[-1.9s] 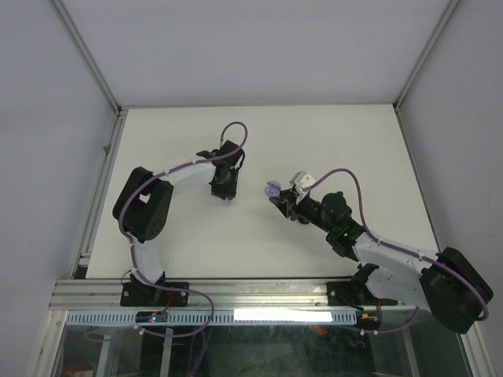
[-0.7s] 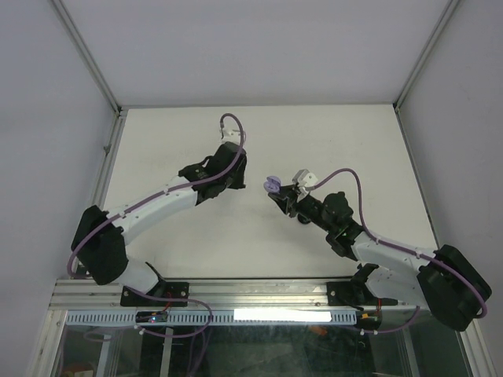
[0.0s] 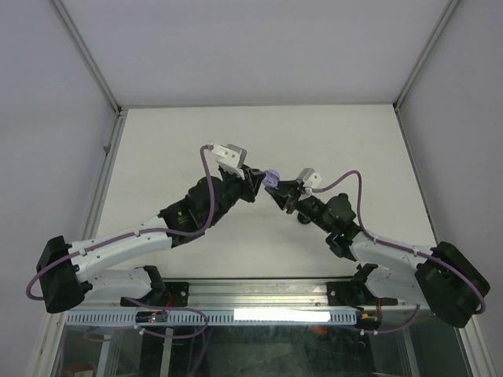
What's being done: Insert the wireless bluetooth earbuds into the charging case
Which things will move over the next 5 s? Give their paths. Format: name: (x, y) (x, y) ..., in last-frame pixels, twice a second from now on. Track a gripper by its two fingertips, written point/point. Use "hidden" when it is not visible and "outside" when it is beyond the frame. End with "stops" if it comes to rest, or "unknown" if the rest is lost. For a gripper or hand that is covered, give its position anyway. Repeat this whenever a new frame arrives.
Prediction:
purple charging case: (271, 178) (273, 179) (275, 180) (276, 181) (289, 178) (308, 177) (318, 176) stops
purple earbud: hidden hidden hidden hidden hidden (273, 196) (273, 196) hidden hidden hidden (265, 214)
robot's left gripper: (260, 171)/(265, 173) (266, 170)/(270, 172) (269, 174)/(274, 177) (269, 176)/(278, 182) (265, 171)/(280, 179) (263, 175)/(278, 180) (270, 179)/(283, 184) (275, 190)/(284, 194) (277, 200)/(284, 204) (273, 210)/(278, 215) (269, 205)/(277, 212)
robot's right gripper: (266, 186)/(270, 181) (268, 187)/(272, 183) (269, 187)/(273, 183) (270, 189)/(274, 184) (283, 184)/(288, 180) (302, 183)/(308, 181) (311, 181)/(317, 180) stops

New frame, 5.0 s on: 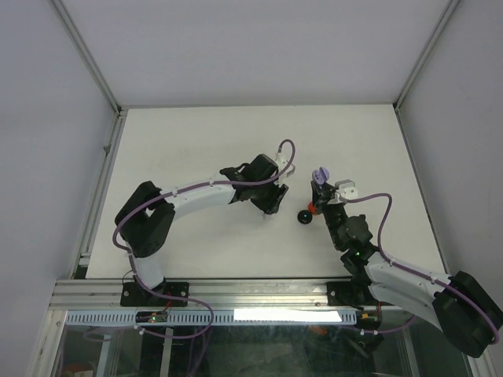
purple charging case: (321, 176) (321, 176) (320, 177) (320, 177) (309, 179) (296, 182) (283, 182) (277, 182) hidden hidden hidden
robot's left gripper: (269, 204)/(277, 211) (263, 201)/(274, 205) (264, 209)/(272, 212) (263, 210)/(269, 213) (260, 208)/(264, 210) (251, 182)/(255, 183) (257, 170)/(261, 172) (275, 173)/(278, 176) (279, 180)/(282, 183) stops
robot's right gripper: (313, 181)/(319, 180) (313, 181)/(319, 180) (313, 182)/(319, 180) (313, 182)/(319, 181) (309, 184)/(314, 182) (291, 188)/(296, 185) (278, 188)/(282, 184) (270, 190)/(274, 185) stops

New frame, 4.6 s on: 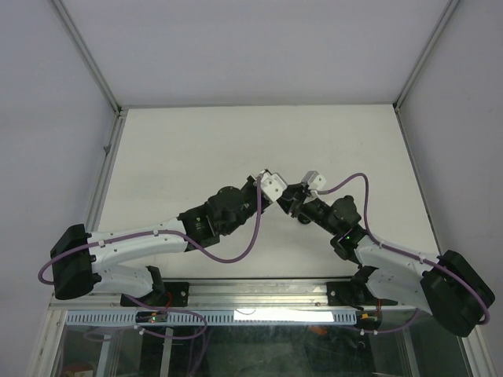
purple charging case: hidden hidden hidden (272, 189) (267, 191) (264, 193) (261, 196) (268, 200) (286, 210) (294, 222) (293, 225)
robot's left gripper: (276, 177)/(278, 181) (276, 181)/(278, 184) (272, 176)/(284, 190) (254, 166)/(273, 183) (254, 171)/(268, 185) (265, 186)/(272, 200) (263, 188)/(269, 203) (243, 175)/(257, 189) (189, 173)/(218, 175) (169, 173)/(199, 170) (161, 174)/(191, 169)
robot's right gripper: (270, 191)/(273, 186) (270, 191)/(274, 187) (269, 193)/(273, 188) (267, 196)/(270, 191) (261, 202)/(264, 196) (259, 203)/(260, 197) (256, 205)/(258, 199) (262, 207)/(264, 203) (290, 215)/(294, 214) (290, 231)/(294, 231) (291, 226)/(304, 227)

